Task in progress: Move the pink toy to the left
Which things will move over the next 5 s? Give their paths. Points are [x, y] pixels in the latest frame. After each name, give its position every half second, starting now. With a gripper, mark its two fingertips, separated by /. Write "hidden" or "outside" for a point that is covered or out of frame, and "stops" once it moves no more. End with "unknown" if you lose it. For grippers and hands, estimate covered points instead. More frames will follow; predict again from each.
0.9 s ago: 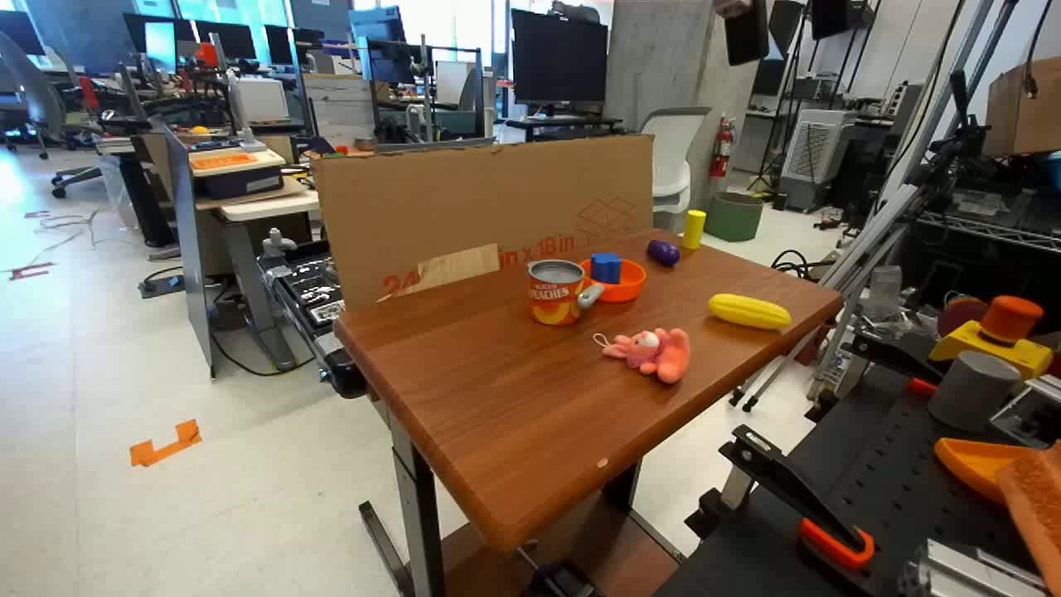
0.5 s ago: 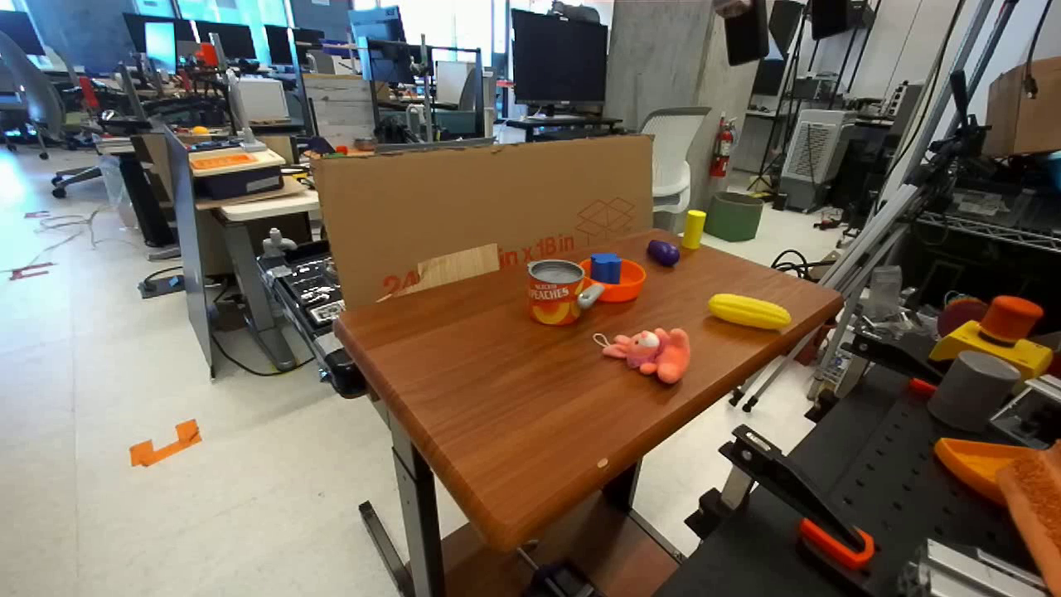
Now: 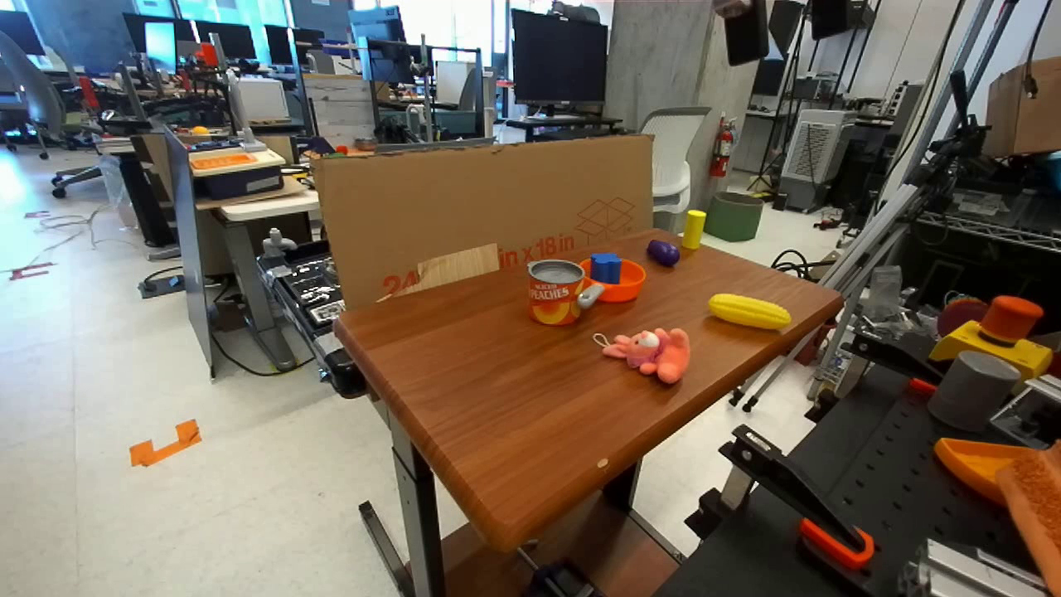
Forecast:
pink plush bunny: [653, 353] [653, 353] [653, 353] [655, 353] [663, 348] [660, 343] [592, 356] [533, 366] [547, 357] [548, 382] [551, 378]
gripper: [832, 33]/[756, 58] [770, 102]/[694, 122] [680, 226]/[613, 237] [659, 305]/[604, 323] [665, 342]/[636, 359] [650, 352]/[646, 355] [553, 381]/[548, 384] [499, 378]/[492, 381] [517, 369]/[511, 372] [539, 368]/[505, 382] [566, 351]/[503, 380]

